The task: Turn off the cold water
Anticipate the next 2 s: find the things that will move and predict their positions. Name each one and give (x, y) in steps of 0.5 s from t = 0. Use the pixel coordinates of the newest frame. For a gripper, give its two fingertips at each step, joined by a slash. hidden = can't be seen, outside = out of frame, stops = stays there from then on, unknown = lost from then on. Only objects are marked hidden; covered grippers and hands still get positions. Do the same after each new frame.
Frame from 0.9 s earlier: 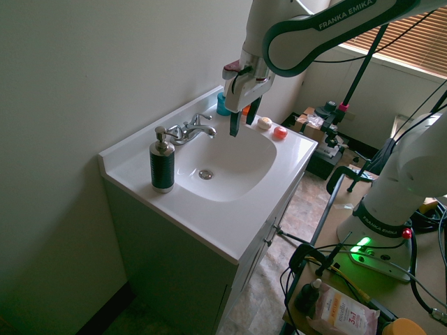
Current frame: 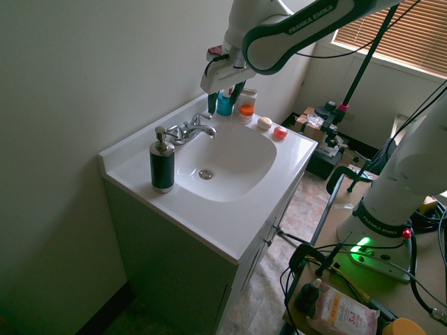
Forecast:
robot gripper: (211, 115)/(231, 105) (202, 113)/(222, 104) (207, 122)/(226, 111) (208, 118)/(226, 107) (208, 114)/(226, 104)

